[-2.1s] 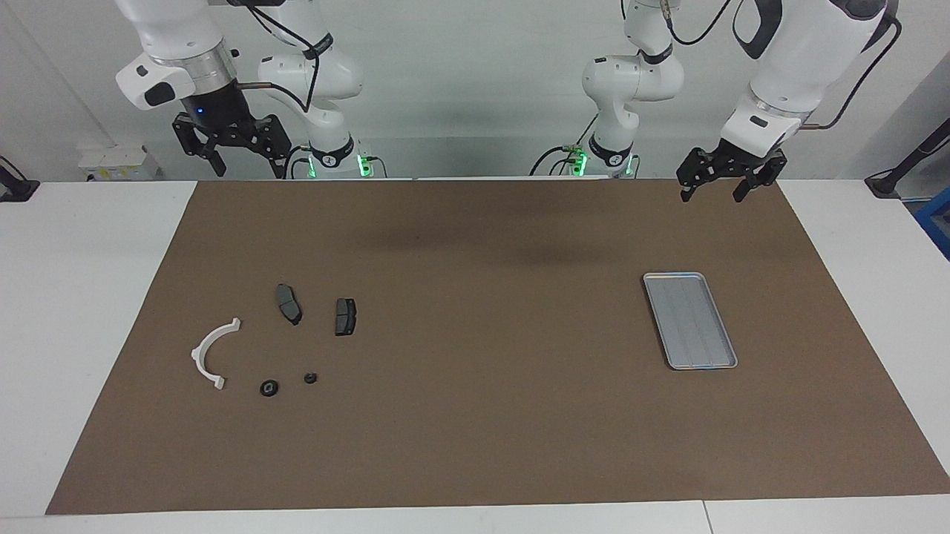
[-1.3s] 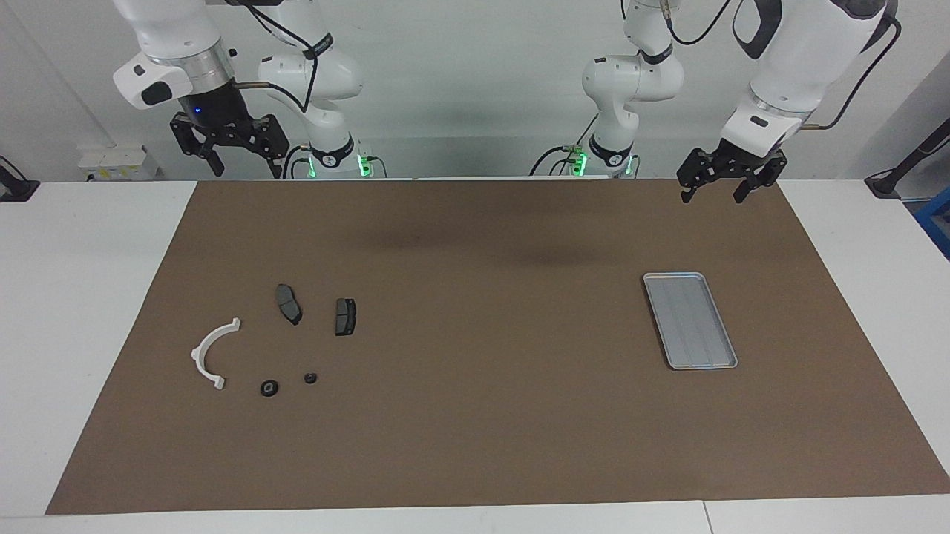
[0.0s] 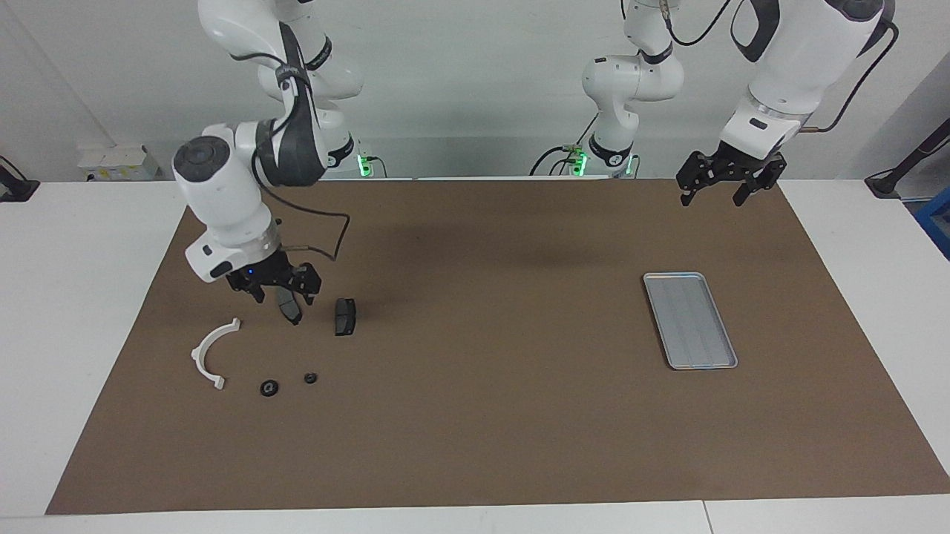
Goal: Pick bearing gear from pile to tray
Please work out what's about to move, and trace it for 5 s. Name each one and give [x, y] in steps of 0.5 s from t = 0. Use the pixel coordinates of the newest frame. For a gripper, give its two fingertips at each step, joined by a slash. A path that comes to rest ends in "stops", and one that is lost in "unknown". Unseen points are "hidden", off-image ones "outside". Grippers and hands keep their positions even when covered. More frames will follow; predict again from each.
small black bearing gear: [310, 378] [310, 378] [310, 378] [310, 378] [310, 378] [310, 378] [310, 378] [310, 378] [306, 356] [315, 325] [439, 267]
robot's left gripper: [688, 201]/[736, 201] [691, 201]/[738, 200] [701, 203]/[748, 201] [704, 201]/[750, 198] [705, 199]/[751, 196] [715, 209]/[760, 206] [727, 214]/[772, 210] [714, 212]/[761, 210] [704, 212]/[751, 210] [699, 213]/[745, 212] [683, 221]/[728, 221]
robot's right gripper: [263, 297]/[308, 299] [269, 350]/[312, 355] [281, 367]/[322, 374] [287, 368]/[325, 376] [289, 372]/[326, 380] [290, 377]/[323, 386] [294, 379]/[320, 386] [298, 380]/[318, 385] [304, 381]/[314, 384] [298, 319]/[310, 321] [441, 257]/[452, 262]

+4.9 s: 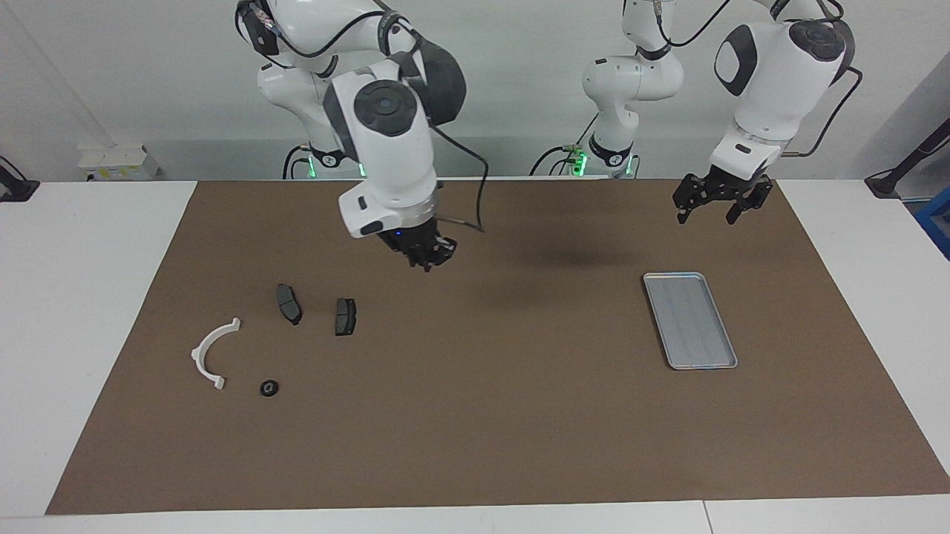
small black bearing gear: [426, 267] [504, 267] [527, 286] stops
robot's left gripper: [684, 221]/[729, 220] [687, 222]/[732, 222] [690, 227]/[734, 225] [689, 229]/[733, 227] [682, 228]/[726, 227] [571, 241]/[613, 236] [523, 278]/[561, 272] [506, 284]/[543, 280] stops
robot's right gripper: [417, 263]/[428, 267] [500, 263]/[510, 268] [521, 284]/[529, 288] [518, 294]/[527, 298] [483, 283]/[515, 303] [304, 306]/[348, 317] [234, 341]/[278, 350] [235, 365]/[276, 375] [241, 376]/[282, 385] [245, 382]/[283, 390] [256, 387]/[276, 391]

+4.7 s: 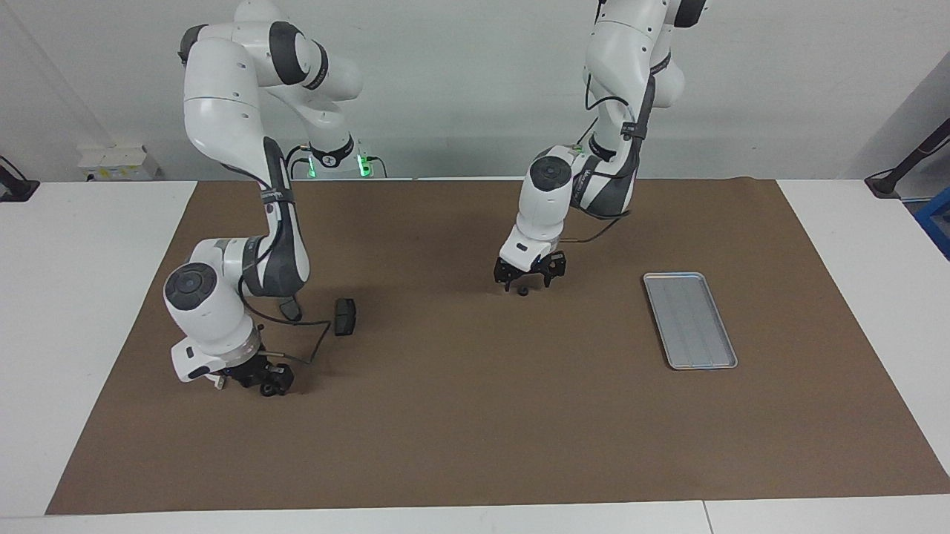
small black bearing gear: [522, 291] [522, 291] [522, 291] [522, 291] [537, 297] [620, 303] [705, 301] [689, 295] [675, 295] stops
larger black bearing gear: [269, 387] [259, 373] [250, 359] [258, 304] [315, 243] [378, 222] [424, 216] [477, 242] [499, 272] [502, 285] [502, 286]
robot's left gripper: [507, 290]/[544, 286] [507, 290]/[543, 286] [506, 291]/[539, 288] [512, 293]/[532, 291] [521, 296]/[531, 295] [629, 305]/[640, 304] [707, 300]/[718, 300] [684, 295]/[694, 295] [674, 295]/[683, 295] [666, 296]/[675, 297] [658, 295]/[685, 298]
robot's right gripper: [248, 383]/[282, 391] [259, 388]/[274, 391] [254, 377]/[269, 380] [230, 303]/[248, 306] [308, 236]/[325, 241] [376, 213]/[392, 221] [414, 210]/[428, 218] [477, 237]/[490, 245] [489, 272]/[501, 279] [497, 286]/[508, 293] [479, 288]/[503, 305]

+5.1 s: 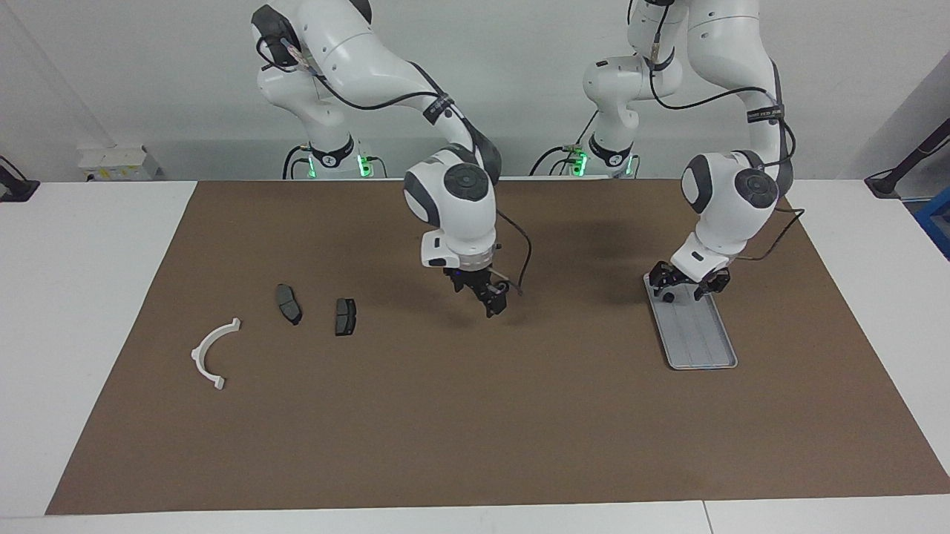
larger black bearing gear: [502, 286] [502, 286] [502, 286] [502, 286] [502, 286] [502, 286] [504, 286] [534, 294] [631, 299] [696, 306] [693, 321]
robot's left gripper: [659, 295]/[693, 298] [594, 299]/[634, 296] [514, 275]/[552, 270] [492, 282]/[529, 278] [490, 286]/[527, 282] [489, 290]/[525, 285] [498, 292]/[514, 290] [509, 297]/[523, 295] [631, 304]/[646, 303] [712, 304]/[728, 305] [688, 328]/[703, 329]
robot's right gripper: [463, 292]/[491, 314] [347, 304]/[389, 317] [267, 307]/[314, 310] [253, 304]/[300, 309] [221, 284]/[272, 287] [210, 212]/[263, 213] [217, 182]/[269, 184] stops

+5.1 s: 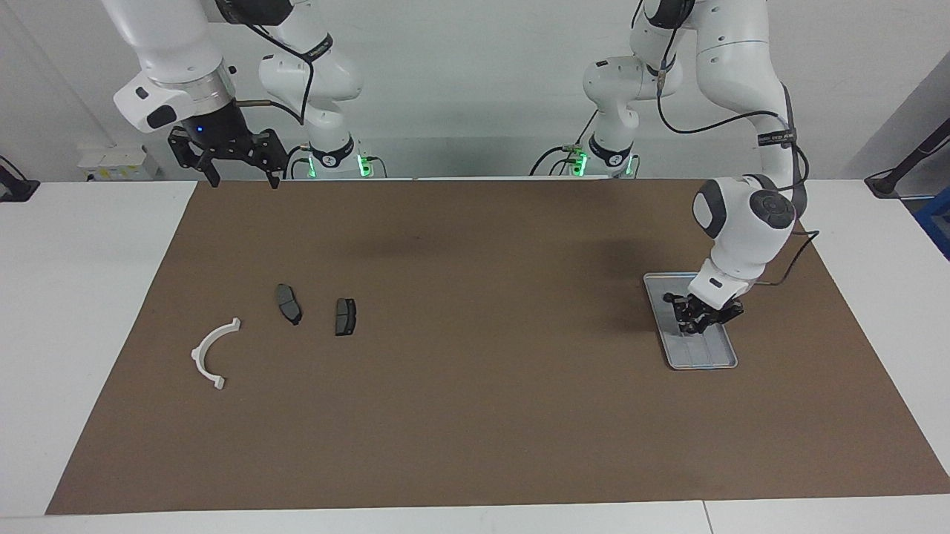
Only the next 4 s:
robot's left gripper: [685, 330]/[700, 330] [679, 330]/[694, 331] [673, 324]/[714, 326] [726, 274]/[776, 275] [740, 182]/[792, 177] [709, 192]/[757, 188] stops

